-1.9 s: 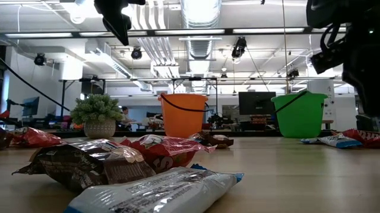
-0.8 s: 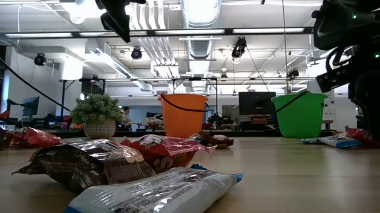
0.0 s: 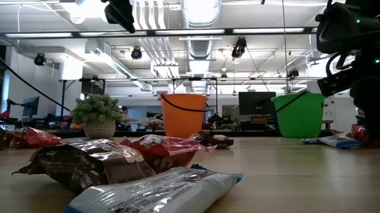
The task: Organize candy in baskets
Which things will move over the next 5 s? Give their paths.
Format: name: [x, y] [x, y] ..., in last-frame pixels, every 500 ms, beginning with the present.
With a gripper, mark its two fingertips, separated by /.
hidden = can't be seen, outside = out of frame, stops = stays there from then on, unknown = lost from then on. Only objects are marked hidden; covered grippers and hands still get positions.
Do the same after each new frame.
small red candy packet: [369, 135] [368, 127] [347, 104] [316, 80] [299, 70] [295, 69] [296, 75] [293, 87] hidden hidden hidden
robot's left gripper: [133, 32]/[132, 24] [132, 32]/[131, 24] [131, 33]/[130, 25] [129, 33]/[127, 26] [126, 35]/[123, 27] [125, 35]/[122, 27] [124, 35]/[121, 28] [120, 36]/[116, 29] [120, 36]/[115, 29] [119, 36]/[115, 30] [123, 30]/[120, 20]
robot's right gripper: outside outside [362, 104]/[362, 104] [315, 78]/[315, 78] [293, 67]/[293, 67] [298, 72]/[298, 72] [298, 79]/[298, 79] [294, 90]/[294, 90] [293, 87]/[294, 87] [289, 80]/[291, 80] [277, 60]/[280, 61]

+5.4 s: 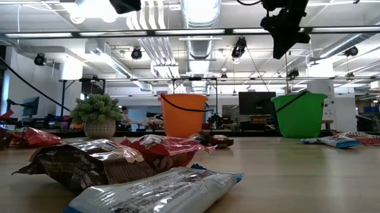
robot's left gripper: [138, 8]/outside [137, 25]/[129, 4] [123, 51]/[103, 28] [150, 35]/[129, 5] [134, 41]/[104, 5] [113, 48]/[61, 6] [117, 74]/[72, 40] [126, 69]/[85, 33] [121, 98]/[79, 70] [115, 109]/[68, 87] [104, 120]/[46, 99]
robot's right gripper: [276, 59]/[277, 59] [275, 58]/[277, 59] [277, 58]/[278, 59] [276, 58]/[278, 59] [281, 59]/[283, 60] [282, 59]/[284, 60] [282, 59]/[284, 60] [282, 59]/[284, 60] [281, 58]/[283, 59] [287, 58]/[289, 59] [290, 42]/[292, 43]

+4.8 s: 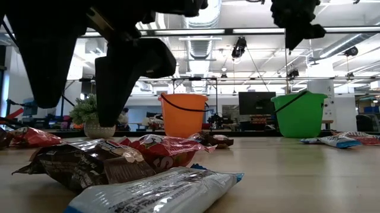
brown M&M's packet: [88, 165] [88, 165] [88, 165] [88, 165] [87, 165] [85, 164] [75, 147] [113, 59] [165, 5] [204, 1] [210, 2]
red Skittles packet: [162, 153] [162, 153] [162, 153] [162, 153] [165, 152] stops
robot's left gripper: [102, 121]/[50, 103] [107, 127]/[54, 112] [98, 131]/[32, 117] [96, 147]/[33, 142] [100, 161]/[39, 161] [88, 169]/[38, 171] [36, 168]/[32, 168] [82, 52]/[81, 51] outside outside [213, 6]/[213, 6]
robot's right gripper: [288, 48]/[290, 49] [293, 36]/[296, 38] [299, 33]/[301, 35] [300, 32]/[302, 33] [299, 31]/[302, 33] [299, 31]/[301, 33] [299, 30]/[301, 32] [298, 26]/[300, 28] [307, 11]/[309, 14] [315, 3]/[317, 6] [304, 19]/[305, 22]

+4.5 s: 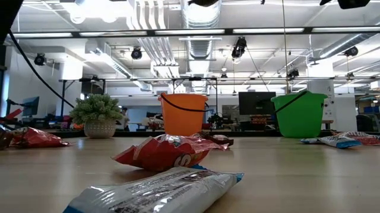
brown M&M's packet: [204, 1] [210, 2] [217, 4] [215, 4] [211, 5] [204, 4] [196, 1] [196, 1] [194, 1] [201, 1] [206, 0]
robot's left gripper: outside [213, 6]/[213, 6] [212, 12]/[212, 12] [210, 13]/[211, 12] [204, 16]/[204, 16] [198, 14]/[198, 14] [195, 3]/[195, 3] [195, 3]/[195, 3] [194, 4]/[194, 4] [202, 2]/[202, 2] outside
robot's right gripper: [315, 3]/[317, 6] [304, 19]/[305, 22] [298, 9]/[298, 13] [294, 9]/[294, 13] [289, 16]/[289, 20] [289, 18]/[289, 22] [290, 12]/[290, 17] [287, 18]/[288, 22] [287, 8]/[288, 18] outside/[264, 5] outside

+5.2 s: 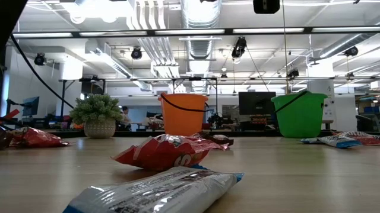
robot's left gripper: outside outside outside outside outside outside [206, 1]/outside [200, 5]/[201, 4] [196, 7]/[196, 7] [192, 9]/[192, 9] [188, 11]/[187, 12]

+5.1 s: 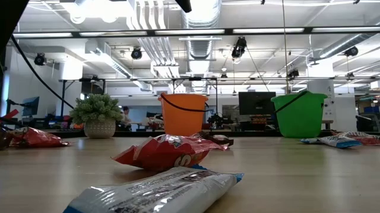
robot's left gripper: [188, 11]/[187, 12] [188, 11]/[187, 12] [186, 12]/[185, 13] [182, 11]/[180, 11] outside outside outside [75, 23]/[78, 14] [65, 38]/[71, 33] [63, 38]/[72, 34] [53, 55]/[65, 54]

